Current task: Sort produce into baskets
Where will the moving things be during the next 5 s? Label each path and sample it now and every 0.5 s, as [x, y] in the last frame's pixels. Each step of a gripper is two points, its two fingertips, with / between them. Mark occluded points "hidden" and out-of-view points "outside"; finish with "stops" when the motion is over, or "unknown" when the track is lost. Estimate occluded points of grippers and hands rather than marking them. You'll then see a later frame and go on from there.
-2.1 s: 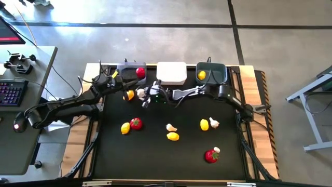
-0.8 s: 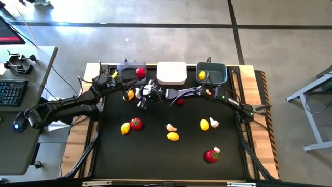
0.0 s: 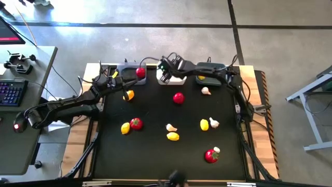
right gripper: [161, 70]/[162, 76] [168, 71]/[169, 78] [169, 71]/[170, 79] [169, 71]/[170, 81] [165, 76]/[165, 87] [165, 93]/[166, 104] [168, 111]/[171, 120] [171, 124]/[174, 134] [173, 130]/[175, 140] stops

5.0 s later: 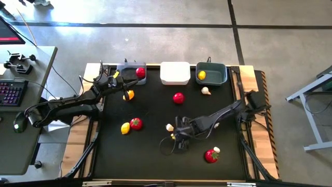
yellow lemon: [176, 136] [185, 116] [195, 95] [204, 75] [206, 75] [208, 75] stops
left gripper: [139, 79]/[140, 81] [139, 80]/[140, 82] [139, 81]/[140, 82] [139, 81]/[140, 83] [139, 81]/[140, 83] [139, 81]/[140, 83] [139, 81]/[140, 83] [139, 81]/[140, 83] [139, 82]/[140, 83] [141, 87]/[142, 89] [144, 96]/[144, 98]
right gripper: [175, 131]/[177, 140] [184, 111]/[186, 119] [193, 91]/[196, 99] [203, 71]/[205, 78] [203, 71]/[205, 79] [203, 70]/[205, 79] [197, 76]/[200, 85] [188, 87]/[191, 94] [189, 93]/[191, 98] [186, 96]/[188, 100] [181, 97]/[184, 100]

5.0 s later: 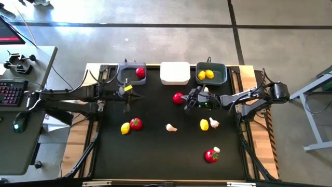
red tomato with green stem: [136, 124] [136, 124] [136, 124] [136, 124] [136, 123] [137, 123] [137, 123] [137, 113] [126, 86] [126, 76] [126, 71]
left gripper: [144, 96]/[144, 98] [134, 111]/[132, 114] [140, 116]/[132, 121] [143, 121]/[130, 121] [143, 122]/[131, 122] [143, 123]/[132, 122] [144, 124]/[132, 123] [143, 113]/[131, 113] [132, 85]/[122, 87] [132, 76]/[121, 76] [132, 72]/[122, 71]

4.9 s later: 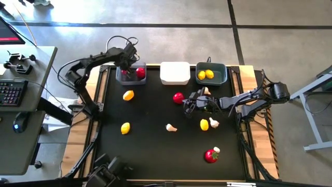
left gripper: [132, 72]/[121, 71] [133, 73]/[122, 71] [133, 73]/[122, 71] [133, 73]/[122, 71] [135, 73]/[121, 70] [134, 70]/[121, 67] [137, 66]/[123, 65] [143, 74]/[131, 74] [150, 84]/[144, 84] [154, 84]/[150, 85] [156, 82]/[155, 84]
right gripper: [183, 100]/[184, 103] [183, 100]/[184, 103] [183, 100]/[184, 103] [183, 100]/[184, 103] [183, 100]/[184, 103] [183, 100]/[184, 103] [183, 100]/[184, 103] [183, 100]/[184, 103] [183, 100]/[184, 103] [185, 95]/[185, 100] [188, 88]/[187, 96]

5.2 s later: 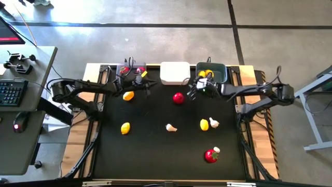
left gripper: [157, 81]/[157, 83] [158, 87]/[158, 89] [157, 85]/[157, 87] [157, 81]/[157, 83] [157, 82]/[157, 84] [157, 84]/[157, 86] [158, 87]/[158, 89] stops
right gripper: [189, 86]/[188, 95] [199, 85]/[198, 95] [202, 85]/[202, 95] [204, 86]/[204, 96] [208, 106]/[209, 117] [209, 114]/[211, 124] [212, 118]/[214, 128] [212, 118]/[215, 128] stops

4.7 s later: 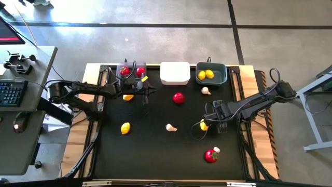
white garlic bulb: hidden hidden hidden hidden [179, 86] hidden [173, 74] stops
left gripper: [158, 89]/[158, 90] [158, 89]/[158, 90] [156, 87]/[156, 88] [153, 85]/[153, 86] [152, 83]/[152, 84] [152, 82]/[152, 84] [152, 82]/[152, 84] [152, 82]/[152, 84] [151, 83]/[151, 84] [150, 83]/[150, 85] [144, 91]/[141, 93]
right gripper: [214, 115]/[217, 126] [212, 117]/[215, 126] [206, 114]/[208, 122] [200, 111]/[202, 118] [186, 94]/[188, 101] [176, 76]/[177, 83] [172, 71]/[173, 78] [171, 72]/[172, 80] [171, 74]/[172, 83] [171, 76]/[173, 86] [180, 84]/[181, 94]

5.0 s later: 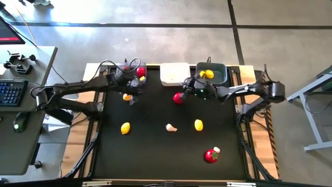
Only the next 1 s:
left gripper: [144, 91]/[141, 94] [139, 92]/[133, 93] [135, 92]/[125, 93]
right gripper: [181, 85]/[182, 95] [184, 85]/[185, 96] [187, 86]/[188, 97]

